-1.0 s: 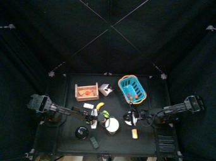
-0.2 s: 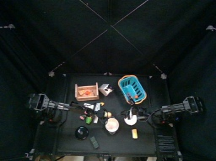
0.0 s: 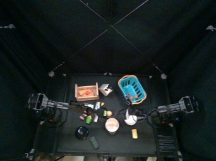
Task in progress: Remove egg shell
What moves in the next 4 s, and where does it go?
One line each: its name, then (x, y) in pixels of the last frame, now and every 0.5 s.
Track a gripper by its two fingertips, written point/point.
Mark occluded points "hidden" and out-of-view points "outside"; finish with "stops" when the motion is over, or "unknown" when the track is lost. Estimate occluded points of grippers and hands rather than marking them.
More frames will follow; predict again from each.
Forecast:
tan egg shell piece: (110, 114) (110, 115) (111, 115) (111, 114) (111, 114) (111, 114) (111, 114) (112, 114) (114, 114)
robot's right gripper: (116, 115)/(117, 113) (111, 115)/(113, 112) (110, 115)/(112, 112) (110, 115)/(112, 112) (110, 115)/(113, 113) (110, 115)/(113, 113) (110, 115)/(113, 113) (111, 115)/(113, 113) (113, 115)/(115, 112)

